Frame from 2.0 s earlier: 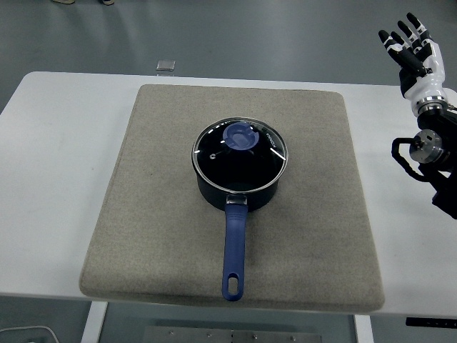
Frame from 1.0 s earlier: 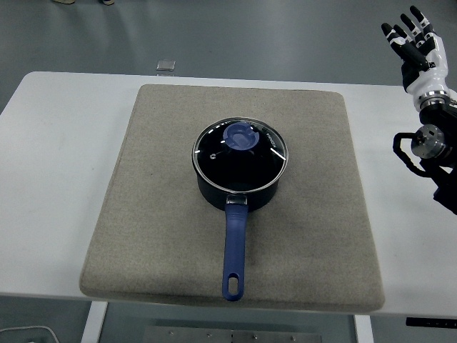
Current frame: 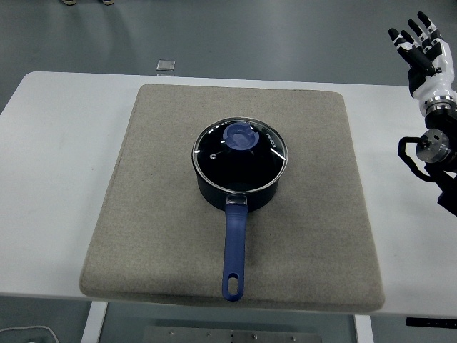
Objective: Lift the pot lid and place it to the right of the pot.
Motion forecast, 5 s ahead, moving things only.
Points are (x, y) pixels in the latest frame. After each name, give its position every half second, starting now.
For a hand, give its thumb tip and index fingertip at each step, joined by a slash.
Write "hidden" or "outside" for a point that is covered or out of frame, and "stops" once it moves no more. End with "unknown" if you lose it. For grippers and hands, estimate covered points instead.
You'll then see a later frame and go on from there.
white and black robot hand: (399, 49)/(391, 30) (398, 52)/(384, 34) outside outside (303, 52)/(262, 8) (275, 106)/(226, 57) (267, 136)/(215, 100) (271, 148)/(218, 119) (267, 150)/(210, 125) (262, 151)/(204, 127) (261, 151)/(206, 127)

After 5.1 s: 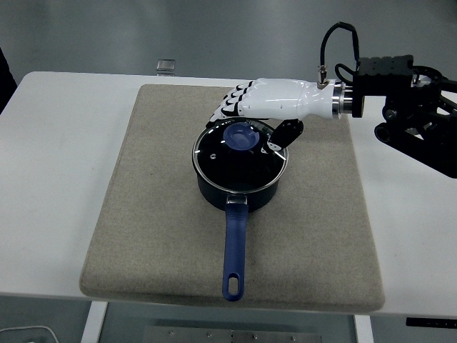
white and black robot hand: (261, 151)/(206, 126) (262, 153)/(207, 131) (259, 157)/(209, 134) (256, 158)/(215, 139) (249, 160)/(220, 150) (240, 161)/(218, 157) (237, 159)/(211, 154) (242, 158)/(202, 145) (252, 158)/(198, 139) (261, 155)/(206, 136) (269, 149)/(214, 129)

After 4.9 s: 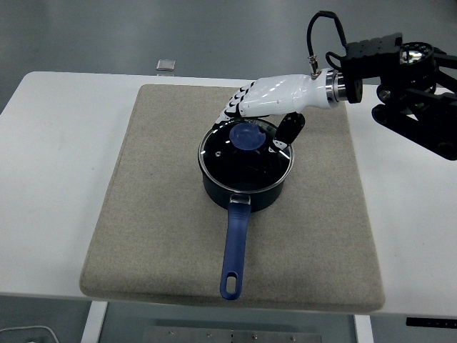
glass lid with blue knob: (246, 155) (244, 154) (244, 155) (244, 156) (244, 157) (243, 151) (244, 138) (264, 110) (296, 88) (320, 92) (327, 109)
white and black robot hand: (269, 149)/(213, 129) (269, 154)/(221, 134) (268, 152)/(223, 135) (263, 152)/(222, 139) (261, 152)/(222, 141) (259, 145)/(220, 135) (260, 132)/(223, 122) (273, 108)/(245, 97) (303, 87)/(278, 76) (325, 92)/(302, 79) (332, 109)/(311, 96)

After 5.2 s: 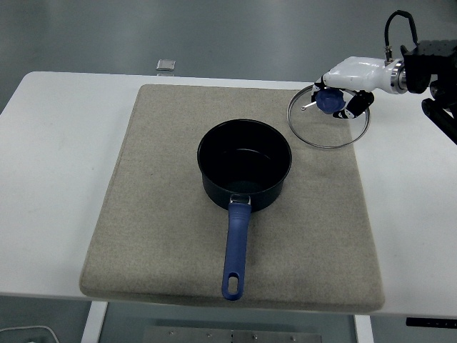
glass lid with blue knob: (328, 116) (326, 126) (324, 130) (320, 134) (315, 138) (309, 139) stops
white and black robot hand: (333, 115)/(313, 102) (331, 124)/(310, 113) (329, 129)/(308, 117) (326, 134)/(306, 121) (322, 137)/(300, 121) (319, 139)/(292, 113) (317, 131)/(284, 98) (301, 96)/(269, 65) (260, 21)/(246, 0) outside (301, 3)/(322, 0)

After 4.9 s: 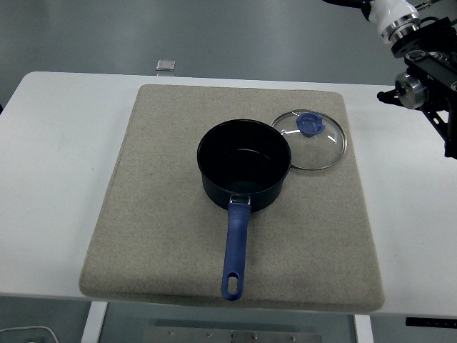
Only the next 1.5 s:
white and black robot hand: (303, 0)/(325, 0) (293, 13)/(313, 0) (288, 28)/(308, 1) (288, 35)/(306, 7)

